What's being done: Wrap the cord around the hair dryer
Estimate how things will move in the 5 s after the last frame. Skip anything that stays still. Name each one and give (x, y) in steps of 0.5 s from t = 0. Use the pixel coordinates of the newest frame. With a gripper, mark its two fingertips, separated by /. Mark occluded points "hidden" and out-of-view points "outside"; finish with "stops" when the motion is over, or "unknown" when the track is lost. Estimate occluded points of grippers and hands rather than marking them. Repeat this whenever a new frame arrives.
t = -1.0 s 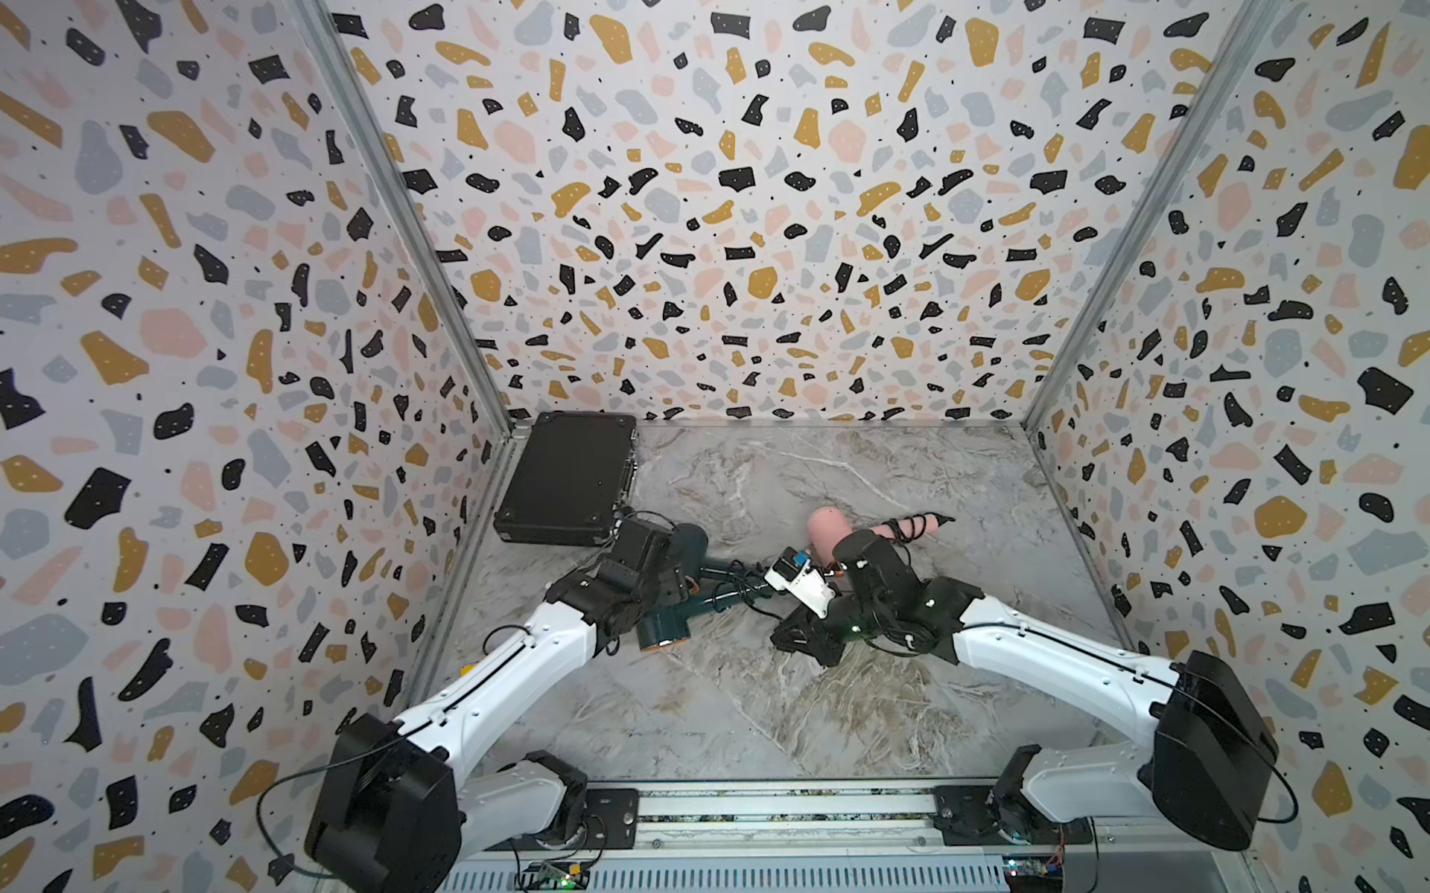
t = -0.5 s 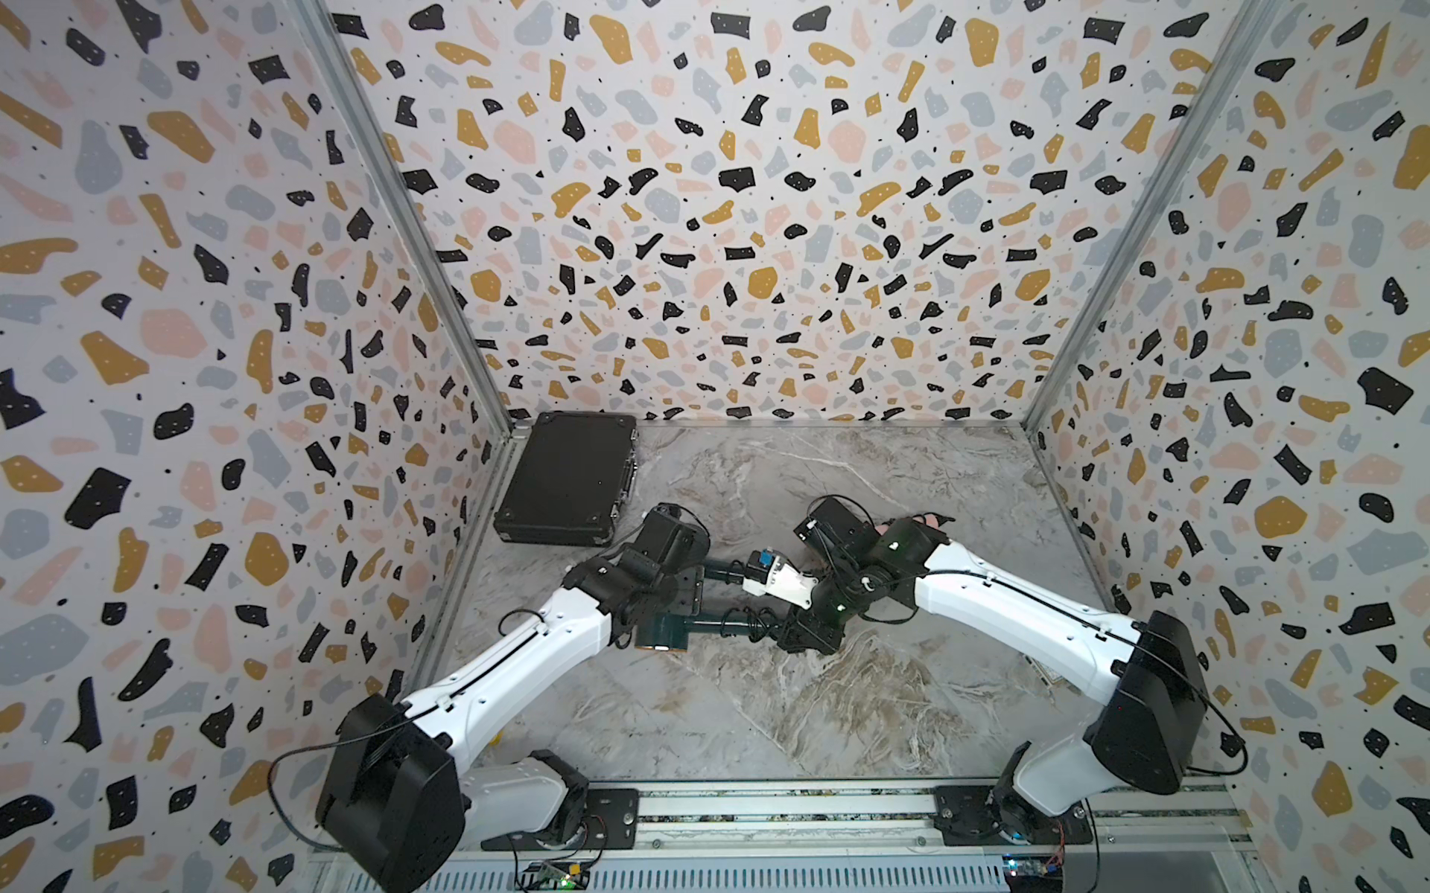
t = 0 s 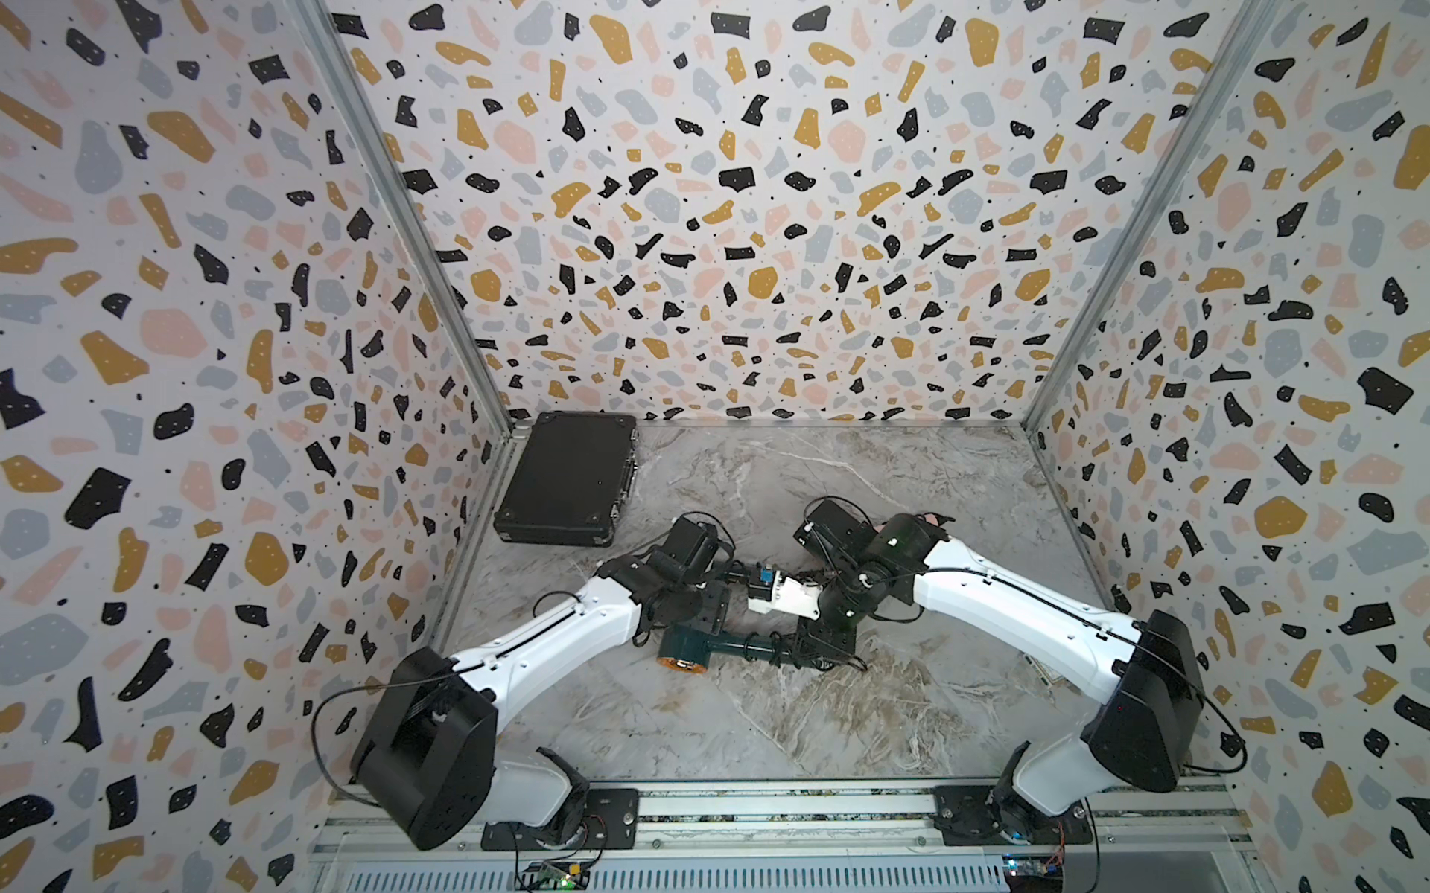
left gripper: (677, 616)/(717, 623) (682, 623)/(719, 634) (674, 634)/(714, 638) (671, 628)/(712, 631) (669, 618)/(710, 620) (666, 607)/(709, 609) (667, 595)/(708, 596) (669, 582)/(705, 579) (602, 576)/(657, 573) (544, 574)/(614, 574) (546, 572)/(609, 572)
right gripper: (796, 650)/(807, 659) (789, 641)/(800, 650) (778, 643)/(789, 652) (775, 635)/(787, 645) (775, 624)/(788, 635) (775, 614)/(789, 625) (780, 607)/(794, 620) (796, 587)/(812, 604) (860, 560)/(878, 575) (909, 555)/(932, 562) (919, 563)/(948, 565)

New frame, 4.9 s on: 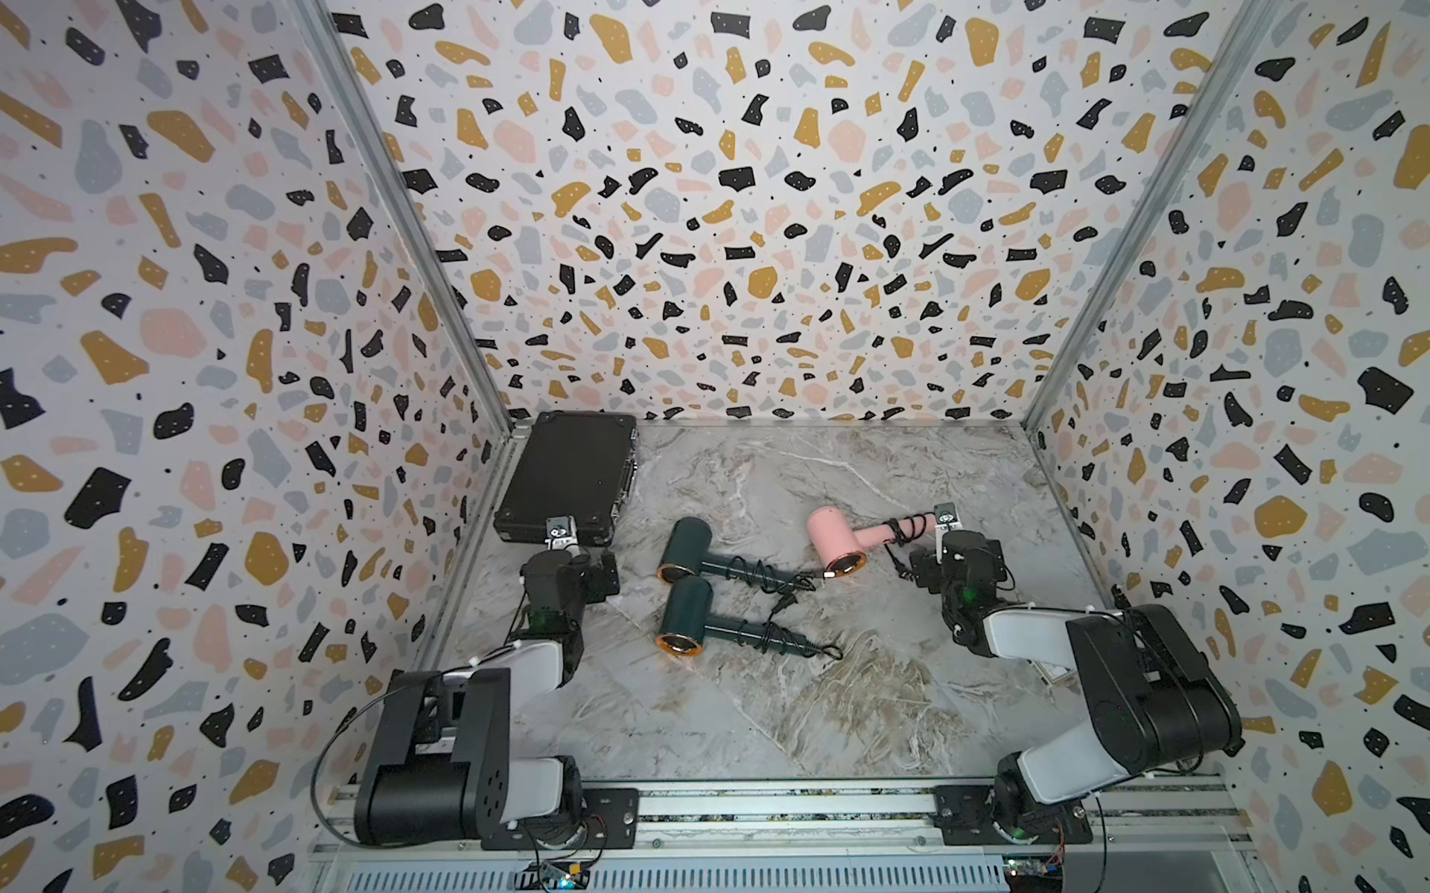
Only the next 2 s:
right gripper: (914, 563)/(943, 565) (937, 564)/(968, 567) stops

